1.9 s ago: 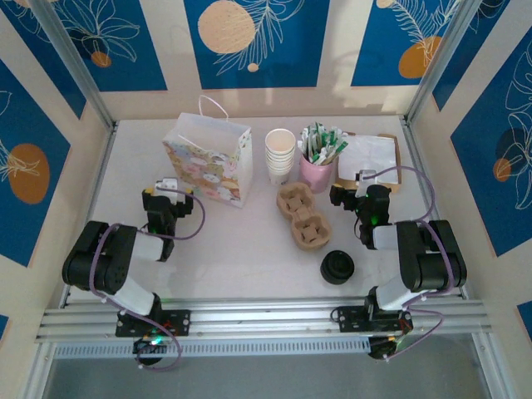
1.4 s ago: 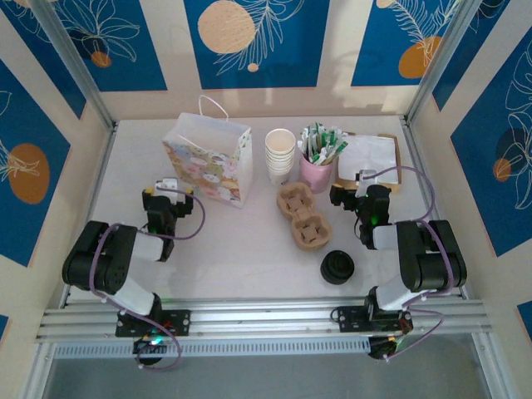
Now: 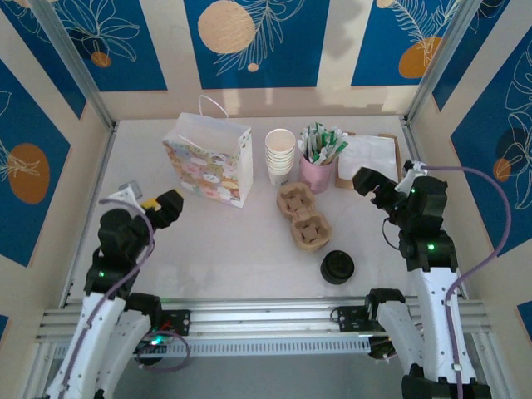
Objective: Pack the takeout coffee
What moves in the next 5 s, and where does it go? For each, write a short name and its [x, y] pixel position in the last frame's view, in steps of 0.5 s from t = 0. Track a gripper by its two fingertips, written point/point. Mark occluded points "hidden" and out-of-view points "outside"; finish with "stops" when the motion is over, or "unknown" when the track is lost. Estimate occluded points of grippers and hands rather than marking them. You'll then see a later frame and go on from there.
paper coffee cup: [280, 147] [280, 147] [280, 147] [280, 147] [280, 147] [280, 147] [281, 147] [281, 145] [282, 136] [287, 191] [291, 244]
robot's left gripper: [157, 199]/[177, 190] [185, 213]/[205, 207] [184, 218]/[203, 211] [183, 222]/[203, 215] [184, 223]/[203, 215] [184, 223]/[203, 215] [184, 223]/[203, 215] [184, 223]/[203, 215] [184, 226]/[203, 217] [192, 230]/[209, 222] [203, 240]/[221, 236]
robot's right gripper: [360, 171]/[385, 184] [310, 160]/[335, 157] [265, 148]/[281, 136] [256, 146]/[265, 139] [263, 148]/[271, 141] [264, 149]/[270, 144] [268, 145]/[268, 145] [269, 141]/[269, 140] [272, 121]/[272, 121] [276, 199]/[277, 198] [279, 251]/[280, 250]

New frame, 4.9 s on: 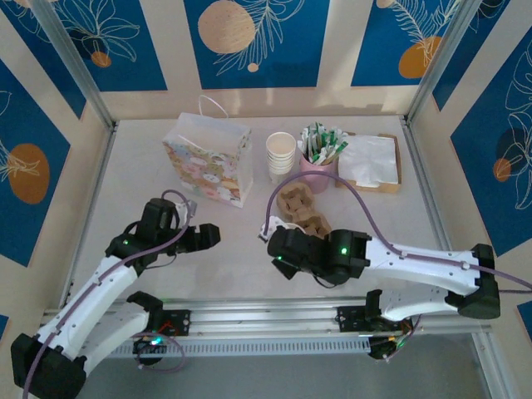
paper coffee cup: [292, 242] [288, 255] [288, 259] stops
robot's right gripper: [278, 248]/[279, 247] [274, 261]/[274, 261] [276, 262]/[278, 260] [273, 258]/[278, 254] [293, 233]/[303, 230] [326, 243]/[350, 250] [333, 255]/[359, 266] [329, 254]/[355, 265] stops

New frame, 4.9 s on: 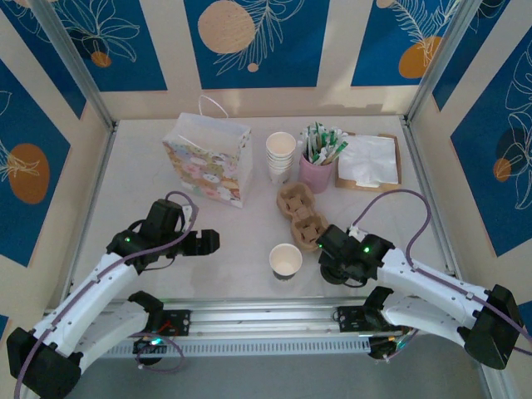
black cup lid: [338, 265] [337, 265] [337, 263] [336, 261] [335, 261] [333, 253] [312, 245] [290, 256] [286, 259] stops
robot's right gripper: [329, 257]/[353, 267] [329, 257]/[352, 267] [331, 255]/[352, 263] [332, 255]/[352, 262] [333, 252]/[353, 259] [330, 248]/[349, 253] [302, 245]/[321, 240] [284, 261]/[302, 250] [280, 264]/[298, 252] stops

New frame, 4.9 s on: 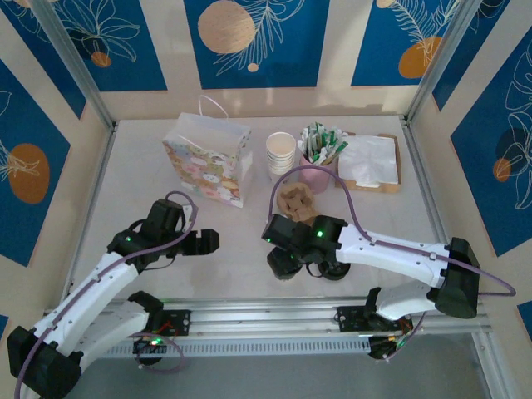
robot's right gripper: [278, 262]/[296, 250] [278, 264]/[296, 251] [277, 264]/[295, 252] [278, 264]/[296, 254] [278, 265]/[297, 255] [281, 262]/[300, 254] [284, 263]/[303, 253] [283, 260]/[301, 249] [284, 261]/[302, 251] [285, 261]/[303, 251] [288, 260]/[306, 252]

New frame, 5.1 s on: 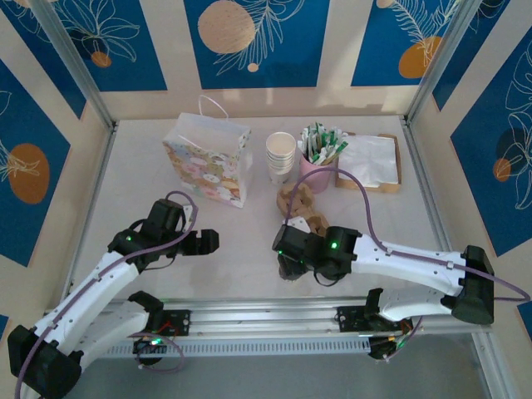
paper coffee cup: [291, 263] [288, 268] [288, 268] [285, 273] stops
black cup lid: [293, 260] [289, 265] [289, 266] [286, 269] [285, 270] [285, 271] [283, 272] [282, 273] [282, 273] hidden hidden
robot's left gripper: [192, 242]/[216, 241] [192, 242]/[216, 241] [192, 242]/[216, 241] [192, 242]/[216, 241] [201, 243]/[217, 240] [235, 272]/[247, 270] [255, 281]/[266, 279] [258, 282]/[269, 280] [255, 281]/[267, 279] [249, 275]/[260, 273] [244, 268]/[253, 266]
robot's right gripper: [288, 260]/[306, 252] [285, 263]/[303, 253] [285, 265]/[303, 255] [282, 266]/[300, 258] [281, 267]/[299, 258] [280, 271]/[298, 261] [277, 272]/[295, 261] [276, 274]/[294, 263] stops

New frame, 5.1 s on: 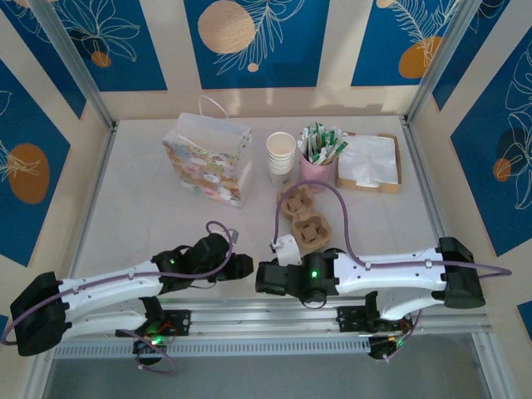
paper coffee cup: [286, 275] [283, 273] [293, 231] [325, 223] [349, 216] [347, 217] [347, 217] [347, 217] [348, 218] [348, 221] [347, 223]
black cup lid: hidden hidden [299, 225] [329, 218] [352, 212] [350, 213] [350, 213] [350, 213] [350, 214] stops
robot's left gripper: [244, 267]/[253, 266] [234, 257]/[244, 256] [212, 245]/[223, 244] stops
robot's right gripper: [276, 274]/[296, 267] [277, 271]/[296, 263] [293, 228]/[314, 222] [339, 198]/[361, 199] [347, 210]/[366, 213] [345, 209]/[364, 212] [343, 210]/[365, 213] [345, 208]/[363, 211] [344, 208]/[365, 211] [343, 210]/[364, 213] [339, 208]/[366, 212]

